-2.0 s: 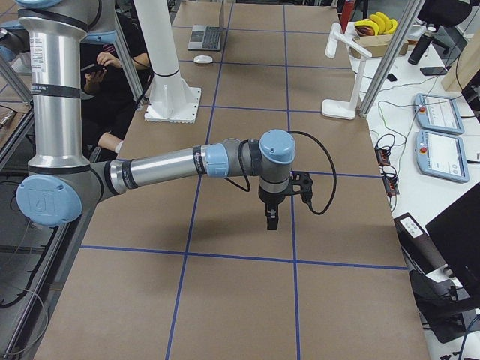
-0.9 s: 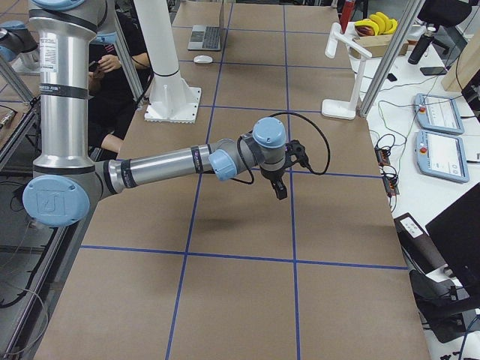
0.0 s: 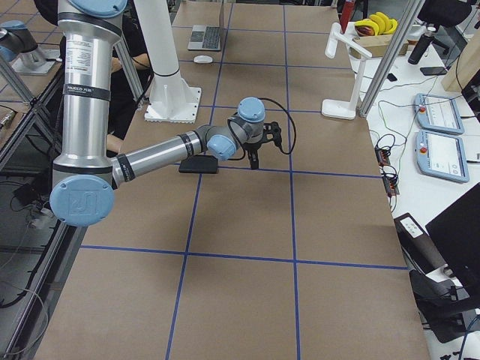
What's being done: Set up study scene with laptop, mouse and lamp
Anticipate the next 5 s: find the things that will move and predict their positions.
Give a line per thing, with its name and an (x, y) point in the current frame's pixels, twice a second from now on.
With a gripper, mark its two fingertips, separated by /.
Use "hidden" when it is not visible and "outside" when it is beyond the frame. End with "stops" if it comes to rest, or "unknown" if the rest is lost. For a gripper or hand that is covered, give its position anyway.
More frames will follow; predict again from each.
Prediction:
robot's left gripper: outside outside outside outside (236, 3)/outside (233, 4)/(220, 0) (231, 5)/(219, 1) (228, 5)/(216, 0) (229, 7)/(217, 2) (229, 8)/(218, 4) (228, 9)/(220, 5)
robot's right gripper: (249, 147)/(253, 166) (237, 140)/(241, 158) (235, 141)/(239, 159) stops

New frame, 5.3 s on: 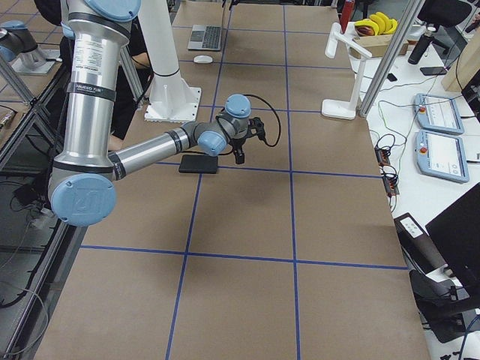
grey laptop: (208, 36) (208, 35) (211, 35) (214, 35) (220, 35) (228, 36) (237, 40) (247, 48) (256, 55) (262, 60) (267, 64)
robot's left gripper: (228, 9)/(221, 6) (225, 7)/(224, 6) (224, 4)/(224, 4) (227, 3)/(226, 2) (234, 2)/(233, 1) outside outside (269, 3)/(268, 3) (272, 16)/(271, 16) (280, 19)/(279, 19) (285, 26)/(284, 25)
robot's right gripper: (233, 144)/(238, 162) (232, 144)/(238, 162) (232, 143)/(238, 162) (233, 143)/(239, 162) (232, 144)/(238, 162) (233, 144)/(238, 163) (230, 149)/(235, 167) (228, 152)/(233, 171) stops

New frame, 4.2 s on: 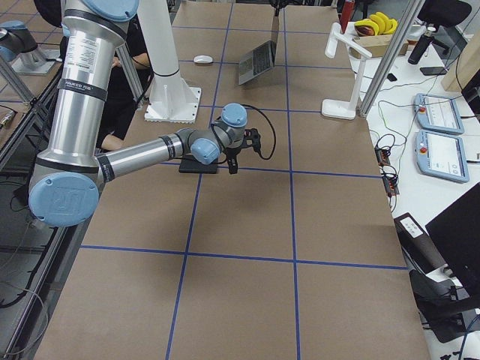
grey laptop: (259, 58) (264, 61) (268, 65) (272, 68) (275, 71) (278, 73) (280, 75) (282, 76) (285, 77) (288, 78) (289, 78)
robot's left gripper: (275, 16)/(274, 16) (282, 22)/(281, 22) (286, 26)/(285, 26) (291, 29)/(290, 29) (294, 31)/(293, 31) (299, 34)/(298, 34) (303, 38)/(302, 38) (303, 41)/(302, 41) (304, 43)/(303, 43) (307, 46)/(305, 46) (311, 45)/(303, 45)

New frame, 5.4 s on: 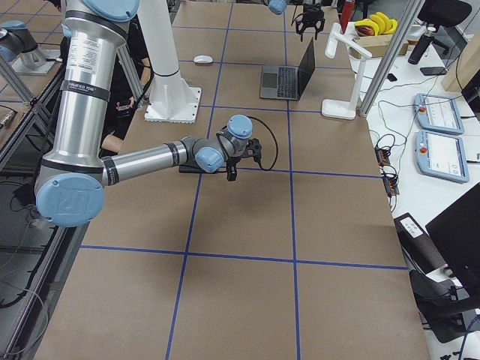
black mouse pad: (199, 164) (199, 164) (199, 164) (199, 164) (199, 164) (199, 164) (199, 163) (199, 162) (203, 159) (210, 156) (229, 151)
robot's left gripper: (313, 40)/(300, 41) (297, 31)/(283, 35) (276, 19)/(265, 25) (266, 17)/(258, 24) (264, 19)/(256, 25) (264, 19)/(256, 25) (264, 19)/(256, 25) (264, 19)/(256, 25) (264, 19)/(256, 25) (264, 19)/(256, 25) (260, 17)/(252, 23)
robot's right gripper: (227, 159)/(229, 178) (218, 150)/(219, 169) (210, 142)/(210, 160) (202, 150)/(202, 167) (200, 153)/(200, 170) (201, 156)/(200, 172) (201, 159)/(201, 171) (201, 164)/(201, 167) (203, 164)/(203, 165) (211, 157)/(211, 158) (228, 153)/(228, 153)

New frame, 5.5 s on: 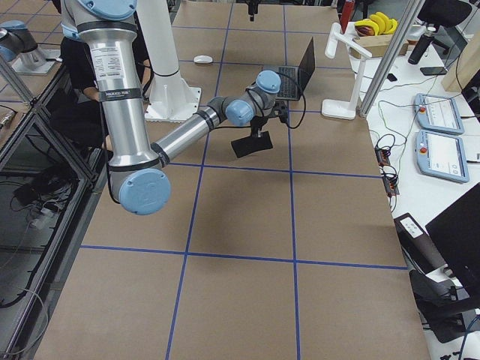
black mouse pad: (252, 144) (272, 131) (290, 119) (288, 106) (286, 99) (283, 115) (280, 129) stops
robot's left gripper: (254, 14)/(251, 21) (245, 18)/(243, 24) (241, 23)/(240, 29) (241, 24)/(240, 30) (241, 24)/(240, 30) (239, 26)/(238, 32) (228, 36)/(228, 44) (216, 43)/(215, 51) (208, 48)/(206, 56) (207, 52)/(205, 60) (206, 53)/(205, 61)
robot's right gripper: (253, 136)/(253, 137) (278, 122)/(278, 122) (293, 108)/(293, 109) (291, 91)/(292, 91) (288, 85)/(288, 86) (285, 79)/(289, 89) (283, 81)/(290, 96) (279, 98)/(287, 113) (279, 102)/(288, 116) stops

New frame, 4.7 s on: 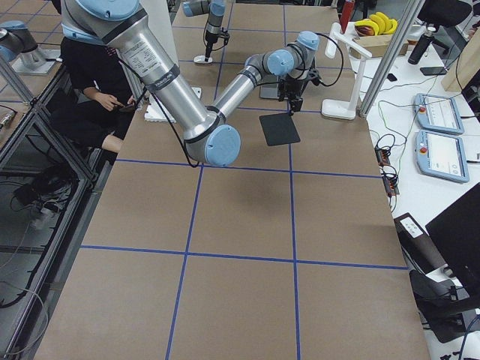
white computer mouse: (203, 59) (203, 59) (203, 59) (203, 60) (203, 61) (203, 60) (210, 58) (218, 56) hidden hidden hidden
robot's left gripper: (207, 53)/(205, 61) (205, 54)/(203, 62) (202, 56)/(200, 63) (201, 58)/(200, 64) (201, 58)/(199, 64) (201, 58)/(200, 63) (204, 56)/(203, 60) (217, 55)/(215, 59) (235, 60)/(233, 65) (256, 70)/(254, 76) (271, 83)/(270, 89)

